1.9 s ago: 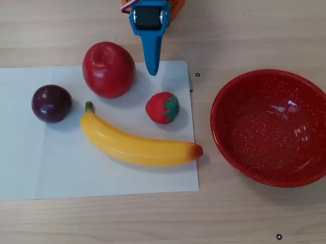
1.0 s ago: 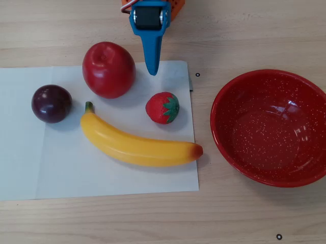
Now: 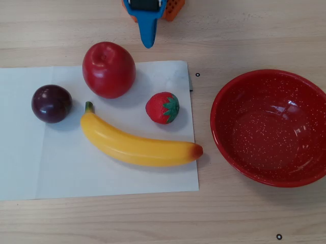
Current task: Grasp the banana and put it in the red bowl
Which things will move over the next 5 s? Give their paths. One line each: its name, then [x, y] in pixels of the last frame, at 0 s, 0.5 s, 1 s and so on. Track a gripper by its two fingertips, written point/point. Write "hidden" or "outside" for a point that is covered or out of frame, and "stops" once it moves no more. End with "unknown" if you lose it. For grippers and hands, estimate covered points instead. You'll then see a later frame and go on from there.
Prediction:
yellow banana: [137, 145] [137, 145] [137, 145] [137, 145] [137, 144] [136, 143] [136, 142] [135, 138] [133, 128] [154, 103] [194, 94]
blue robot gripper: [148, 48]/[149, 47] [136, 62]/[140, 58] [127, 103]/[132, 93] [118, 152]/[128, 118] [118, 170]/[130, 124] [125, 169]/[133, 129] [132, 169]/[136, 134] [133, 164]/[136, 132] [127, 157]/[131, 122] [150, 134]/[152, 96] [201, 121]/[193, 86]

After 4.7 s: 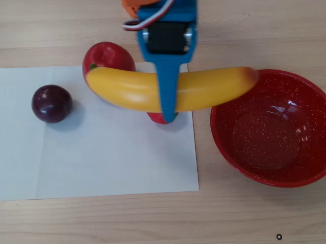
yellow banana: [170, 90] [211, 96] [252, 101] [283, 122] [290, 119] [290, 117] stops
blue robot gripper: [169, 121]/[167, 83] [222, 120]/[211, 87] [276, 119]/[254, 91] [300, 116]/[272, 93] [276, 77]/[266, 68] [241, 52]/[238, 48] [197, 41]/[194, 37] [169, 48]/[168, 43] [167, 80]/[166, 76] [166, 75]/[165, 72] [163, 75]/[163, 71]

